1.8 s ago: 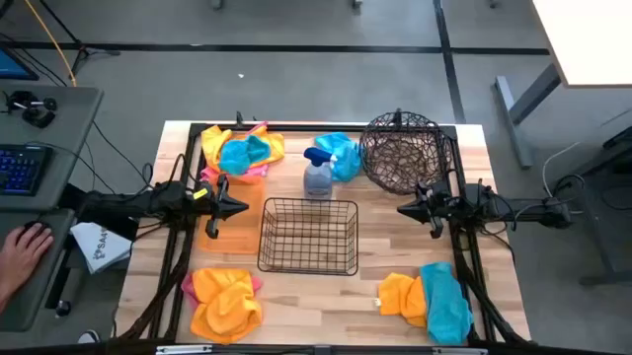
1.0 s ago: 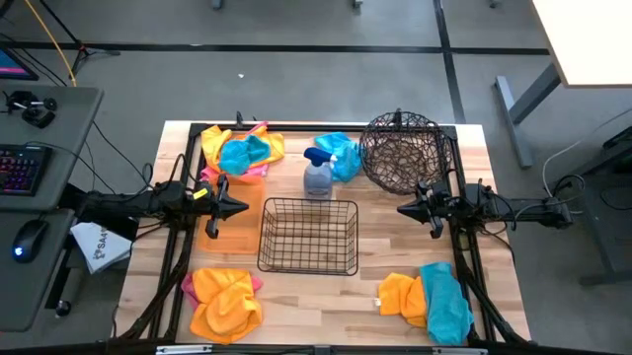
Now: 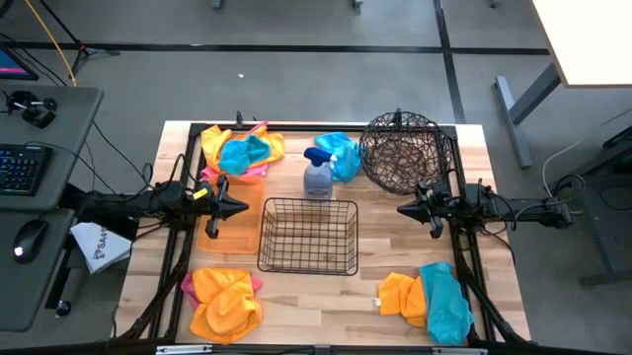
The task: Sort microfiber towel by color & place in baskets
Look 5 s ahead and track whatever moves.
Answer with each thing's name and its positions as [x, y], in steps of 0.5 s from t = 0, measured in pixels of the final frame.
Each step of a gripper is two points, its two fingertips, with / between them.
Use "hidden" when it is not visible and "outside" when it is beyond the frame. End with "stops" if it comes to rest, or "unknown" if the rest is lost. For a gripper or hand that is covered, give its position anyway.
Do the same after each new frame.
teal microfiber towel: [242, 155] [242, 155] [242, 155] [242, 155] [242, 155] [243, 155] [249, 151] [258, 142] [273, 153] [298, 217] [309, 242]
robot's left gripper: [249, 208]/[249, 208] [249, 208]/[249, 208] [227, 175]/[227, 175] [260, 153]/[262, 156] [232, 140]/[243, 144] [238, 148]/[248, 152] [245, 151]/[245, 151] [248, 99]/[248, 99] [268, 137]/[268, 137] [312, 209]/[312, 209] [323, 235]/[323, 235]

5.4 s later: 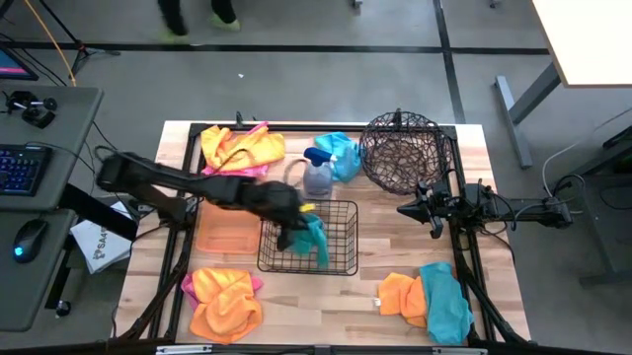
robot's left gripper: [310, 227]/[310, 227] [301, 235]/[300, 241] [298, 215]/[292, 234] [280, 186]/[279, 198] [279, 173]/[277, 180] [270, 176]/[269, 185] [266, 183]/[265, 195] [266, 181]/[266, 192] [258, 149]/[258, 160] [258, 144]/[259, 154] [265, 148]/[266, 157]
robot's right gripper: [398, 211]/[398, 211] [398, 211]/[398, 211] [398, 211]/[398, 211] [399, 206]/[399, 206] [411, 173]/[410, 173] [423, 262]/[427, 257] [436, 282]/[442, 275] [439, 284]/[444, 276] [442, 270]/[442, 270] [431, 283]/[434, 278] [434, 293]/[448, 284]

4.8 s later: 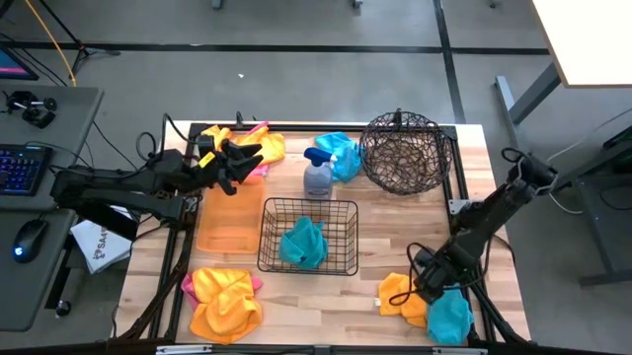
teal microfiber towel: [445, 305] [445, 301] [428, 285] [358, 220] [318, 223] [313, 235] [314, 239] stops
orange microfiber towel with tag: [404, 298] [404, 297] [399, 294] [389, 279] stops
robot's left gripper: [262, 146]/[263, 156] [266, 148]/[267, 158] [249, 134]/[252, 146] [245, 130]/[247, 142] [246, 130]/[248, 142] [249, 134]/[252, 147] [252, 138]/[254, 151] [256, 145]/[259, 158] [266, 154]/[270, 165] [269, 146]/[274, 154] [268, 144]/[273, 151]
robot's right gripper: [435, 294]/[446, 284] [438, 288]/[448, 282] [429, 281]/[429, 281] [372, 208]/[372, 208] [313, 206]/[313, 206] [329, 226]/[329, 226] [320, 244]/[323, 240] [335, 236]/[344, 216] [360, 150]/[374, 139] [345, 137]/[354, 130] [345, 151]/[351, 140]

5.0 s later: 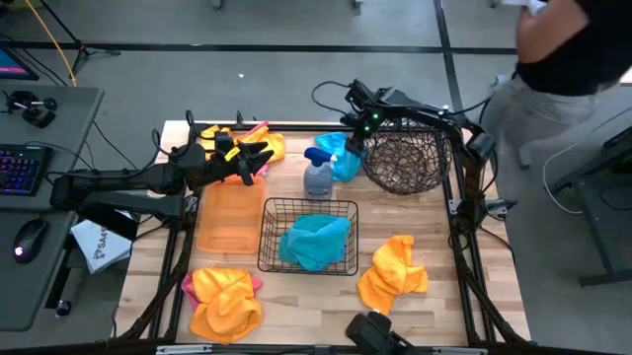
light blue microfiber towel: [339, 156] [339, 156] [337, 156] [340, 129] [330, 147] [311, 212] [313, 222] [315, 233] stops
robot's left gripper: [268, 144]/[273, 151] [267, 142]/[273, 150] [264, 141]/[269, 151] [238, 132]/[240, 145] [251, 149]/[251, 163] [252, 143]/[253, 154] [256, 147]/[253, 157] [278, 161]/[277, 171] [260, 147]/[270, 158] [224, 145]/[235, 154] [221, 150]/[229, 161]
robot's right gripper: [345, 151]/[351, 140] [348, 161]/[351, 147] [350, 155]/[350, 155] [352, 103]/[352, 103] [351, 113]/[351, 113] [314, 195]/[314, 195] [327, 215]/[327, 215] [332, 242]/[333, 238] [337, 244]/[339, 221] [334, 208]/[344, 187] [331, 192]/[344, 173]

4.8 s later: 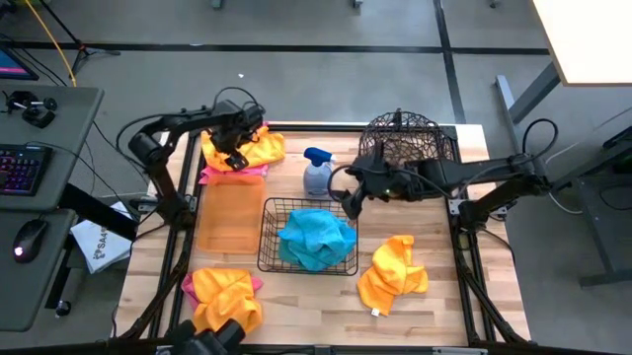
orange microfiber towel: [242, 149] [242, 149] [242, 147] [238, 139] [230, 175] [229, 205] [233, 211] stops
robot's left gripper: [218, 152]/[226, 163] [226, 147]/[230, 160] [221, 157]/[221, 161] [220, 118]/[220, 118] [203, 144]/[203, 144] [215, 178]/[215, 178] [237, 202]/[237, 202] [242, 203]/[244, 208] [243, 186]/[246, 203] [281, 160]/[282, 179] [287, 153]/[289, 169]
robot's right gripper: [331, 192]/[344, 174] [332, 194]/[344, 175] [332, 194]/[344, 175] [333, 194]/[344, 173] [334, 184]/[347, 163] [336, 186]/[349, 165] [339, 185]/[353, 164] [339, 184]/[353, 164] [357, 205]/[367, 187] [390, 274]/[405, 262] [386, 272]/[400, 258]

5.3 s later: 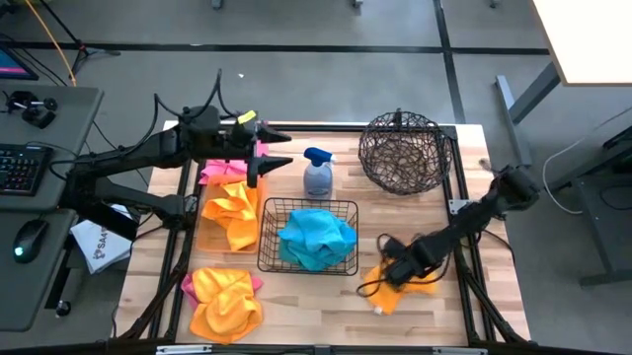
orange microfiber towel with tag: [397, 278] [396, 191] [342, 187] [328, 194] [314, 170] [241, 162] [235, 196] [230, 203] [225, 209] stops
robot's left gripper: [291, 140]/[292, 159] [310, 137]/[311, 158] [341, 168]/[333, 189] [340, 188]/[329, 208] [315, 163]/[315, 164] [249, 155]/[249, 155] [246, 187]/[246, 187] [234, 201]/[234, 201] [242, 202]/[243, 209] [238, 193]/[241, 208] [224, 183]/[235, 196]
robot's right gripper: [399, 268]/[400, 267] [400, 196]/[401, 196] [349, 184]/[349, 184] [329, 186]/[329, 186] [337, 188]/[342, 171] [358, 161]/[370, 138] [366, 154]/[378, 133] [370, 155]/[383, 137] [371, 154]/[385, 137] [375, 154]/[388, 137] [388, 155]/[400, 135]

